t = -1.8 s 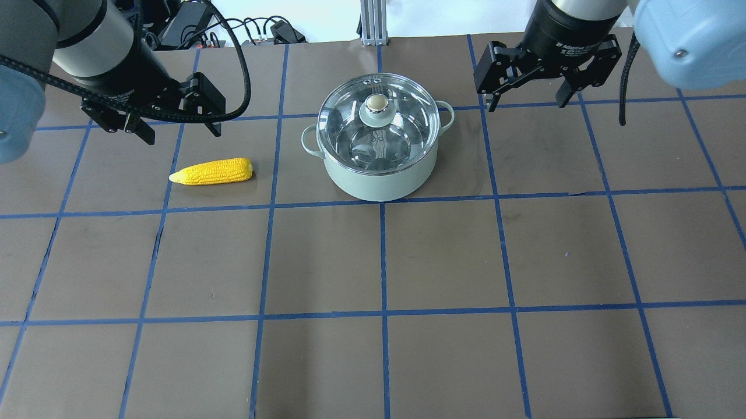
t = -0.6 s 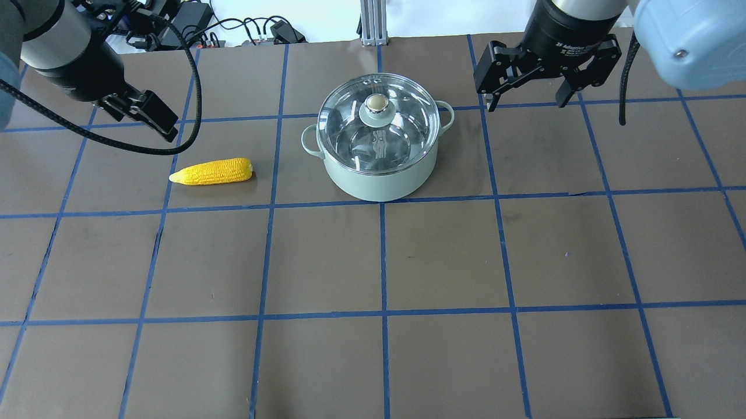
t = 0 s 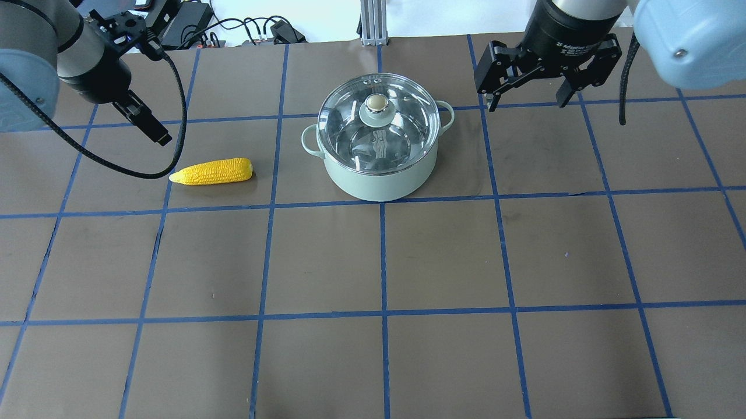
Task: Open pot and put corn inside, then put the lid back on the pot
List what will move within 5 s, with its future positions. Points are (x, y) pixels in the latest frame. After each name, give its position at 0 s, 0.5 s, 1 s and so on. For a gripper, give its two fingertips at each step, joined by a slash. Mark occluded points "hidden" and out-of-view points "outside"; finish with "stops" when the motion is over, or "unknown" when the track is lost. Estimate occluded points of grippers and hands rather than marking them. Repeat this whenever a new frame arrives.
yellow corn cob: (212, 172) (212, 172) (212, 172) (212, 172) (212, 172) (212, 172) (212, 172) (208, 156) (203, 137) (213, 118) (240, 101)
glass pot lid with knob: (378, 122) (378, 122) (378, 122) (378, 122) (378, 122) (378, 122) (378, 122) (378, 122) (378, 122) (377, 118) (405, 107)
robot's left gripper: (137, 112)/(166, 140) (166, 135)/(183, 164) (184, 151)/(195, 178) (193, 151)/(200, 180) (200, 154)/(202, 183) (206, 154)/(207, 183) (213, 156)/(214, 183) (218, 157)/(219, 172) (204, 124)/(204, 138) (217, 108)/(218, 123) (246, 95)/(249, 110)
robot's right gripper: (493, 106)/(557, 102) (493, 106)/(557, 102) (492, 106)/(556, 102) (492, 106)/(556, 102) (494, 94)/(556, 87) (430, 73)/(484, 65) (366, 95)/(413, 93) (366, 103)/(404, 102) (369, 101)/(394, 100) (366, 96)/(390, 96) (386, 77)/(413, 75)

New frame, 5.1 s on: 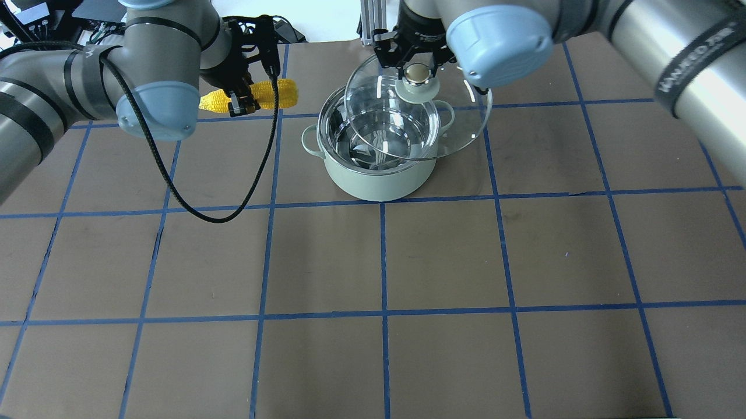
yellow corn cob: (249, 97) (298, 96) (346, 94) (374, 97) (379, 104) (379, 109) (378, 127) stops
glass pot lid with knob: (417, 104) (460, 115) (503, 126) (512, 128) (513, 127) (514, 126) (515, 126) (510, 114) (459, 102) (389, 114) (374, 119)
robot's left gripper: (259, 87)/(262, 103) (304, 71)/(309, 88) (350, 87)/(355, 103) (373, 90)/(377, 105) (376, 99)/(380, 114) (373, 93)/(381, 118) (365, 70)/(381, 112) (302, 47)/(326, 89) (221, 48)/(256, 77) (196, 81)/(244, 86) (159, 108)/(215, 108)
robot's right gripper: (410, 74)/(439, 72) (482, 88)/(515, 84) (491, 96)/(525, 91) (492, 95)/(525, 90) (492, 94)/(526, 89) (495, 93)/(529, 89) (495, 93)/(529, 89) (493, 84)/(527, 81) (454, 71)/(485, 67) (378, 86)/(405, 86) (362, 96)/(387, 97)

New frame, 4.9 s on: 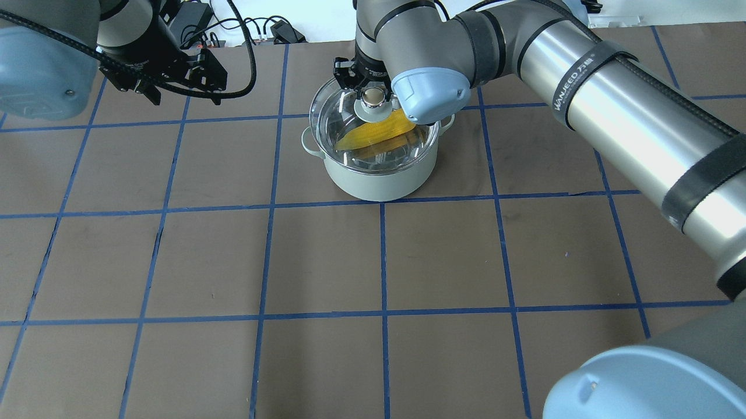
robot's left gripper: (161, 102)/(216, 101) (158, 122)/(214, 122) (161, 127)/(218, 127) (159, 131)/(215, 131) (154, 135)/(211, 134) (154, 135)/(211, 135) (165, 132)/(222, 127) (172, 132)/(228, 123) stops
robot's right gripper: (363, 95)/(388, 96) (363, 98)/(387, 99) (365, 101)/(389, 101) (368, 101)/(392, 102) (369, 100)/(393, 101) (368, 98)/(392, 98) (368, 99)/(392, 100) (368, 101)/(392, 102) (368, 103)/(392, 104) (363, 98)/(399, 99) (436, 89)/(492, 87)

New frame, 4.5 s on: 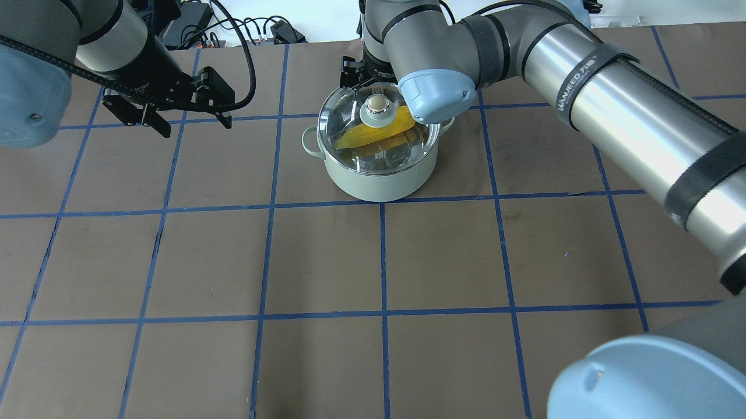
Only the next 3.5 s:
robot's right gripper: (362, 96)/(402, 97) (444, 90)/(502, 88) (494, 122)/(558, 118) stops

